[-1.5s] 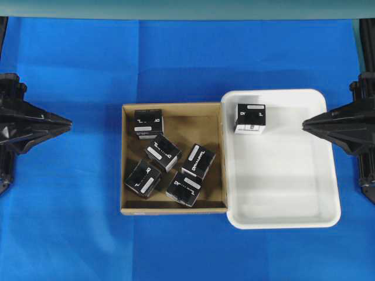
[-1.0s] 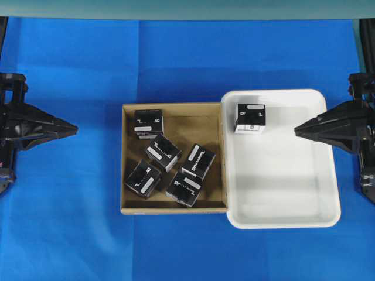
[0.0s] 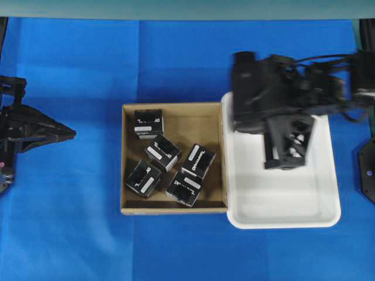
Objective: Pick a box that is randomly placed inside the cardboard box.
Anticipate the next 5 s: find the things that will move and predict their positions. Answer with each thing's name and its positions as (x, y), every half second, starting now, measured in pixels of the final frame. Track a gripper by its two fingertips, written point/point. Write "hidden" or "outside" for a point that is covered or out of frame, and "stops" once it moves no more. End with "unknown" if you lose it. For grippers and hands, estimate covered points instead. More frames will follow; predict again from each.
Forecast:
black Dynamixel box: (199, 162) hidden hidden hidden (199, 162) (198, 162) (198, 162) (199, 155) (201, 145) (235, 135) (270, 124)
robot's right gripper: (239, 131)/(239, 131) (215, 150)/(215, 150) (206, 160)/(206, 159) (215, 175)/(196, 150) (209, 174)/(182, 143) (213, 179)/(186, 149) (208, 181)/(182, 152) (215, 179)/(197, 161) (199, 156)/(188, 130) (257, 115)/(254, 84) (305, 108)/(305, 80)

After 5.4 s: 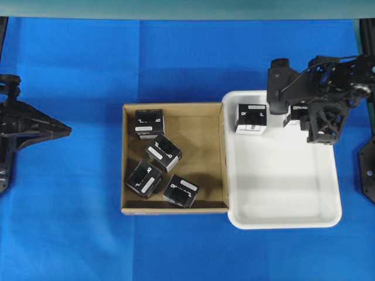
black Dynamixel box: (298, 115) (289, 118) (284, 119) stops
robot's left gripper: (61, 123)/(61, 123) (61, 126)/(61, 126) (61, 128)/(61, 128) (62, 127)/(62, 127) (64, 128)/(64, 128) (68, 126)/(68, 126) (64, 122)/(64, 122) (60, 120)/(60, 120) (57, 120)/(57, 120) (46, 117)/(46, 117) (45, 120)/(45, 120)
robot's right gripper: (303, 126)/(303, 101) (291, 133)/(290, 109) (286, 132)/(286, 108) (287, 139)/(287, 103) (279, 119)/(290, 80) (307, 116)/(318, 71) (310, 142)/(311, 91) (303, 145)/(300, 94) (300, 154)/(298, 105) (302, 162)/(297, 113) (302, 165)/(297, 115)

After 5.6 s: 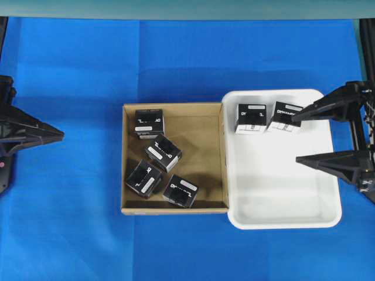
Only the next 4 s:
robot's left gripper: (49, 128)/(49, 128) (46, 129)/(46, 129) (46, 130)/(46, 130) (47, 131)/(47, 131) (47, 131)/(47, 131) (53, 133)/(53, 133) (54, 134)/(54, 134) stops
robot's right gripper: (302, 167)/(296, 116) (304, 177)/(296, 127) (301, 180)/(294, 130) (300, 175)/(296, 128) (303, 173)/(299, 127) (303, 167)/(300, 121) (305, 166)/(302, 119) (306, 161)/(304, 114) (305, 153)/(305, 107)

